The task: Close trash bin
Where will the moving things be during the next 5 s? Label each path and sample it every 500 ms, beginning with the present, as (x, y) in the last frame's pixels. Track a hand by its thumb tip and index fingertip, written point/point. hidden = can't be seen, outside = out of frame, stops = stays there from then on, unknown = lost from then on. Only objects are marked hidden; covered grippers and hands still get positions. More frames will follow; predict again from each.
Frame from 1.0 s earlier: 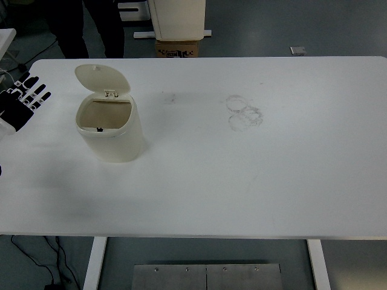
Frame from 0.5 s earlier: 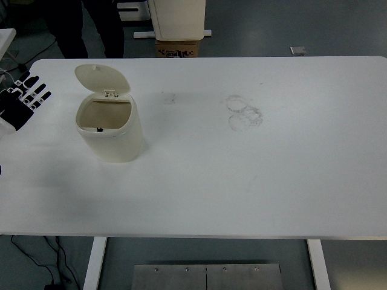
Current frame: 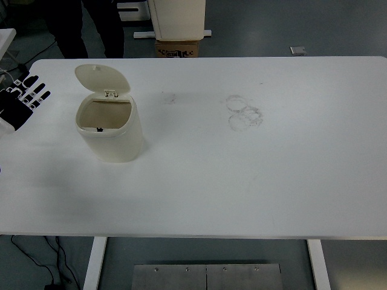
cream trash bin lid: (103, 80) (103, 80) (103, 80) (103, 80) (103, 80) (103, 80) (103, 80) (102, 81) (102, 90) (103, 100) (105, 110)
black and white robot hand: (38, 77)/(28, 72) (38, 75)/(29, 70) (41, 69)/(32, 63) (51, 46)/(42, 40) (61, 36)/(58, 14) (97, 42)/(99, 13) (92, 88)/(106, 43) (91, 98)/(112, 53) (88, 115)/(114, 73) (96, 130)/(124, 88) (99, 143)/(129, 102)

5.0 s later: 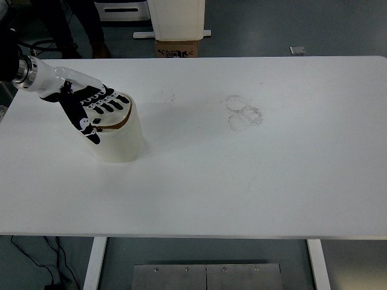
black and white robot hand: (99, 143)/(129, 102) (97, 147)/(126, 108) (97, 147)/(126, 109) (102, 110)/(122, 73) (92, 74)/(101, 42) (56, 49)/(53, 26) (40, 48)/(33, 38) (34, 58)/(26, 52) (31, 70)/(23, 63) stops

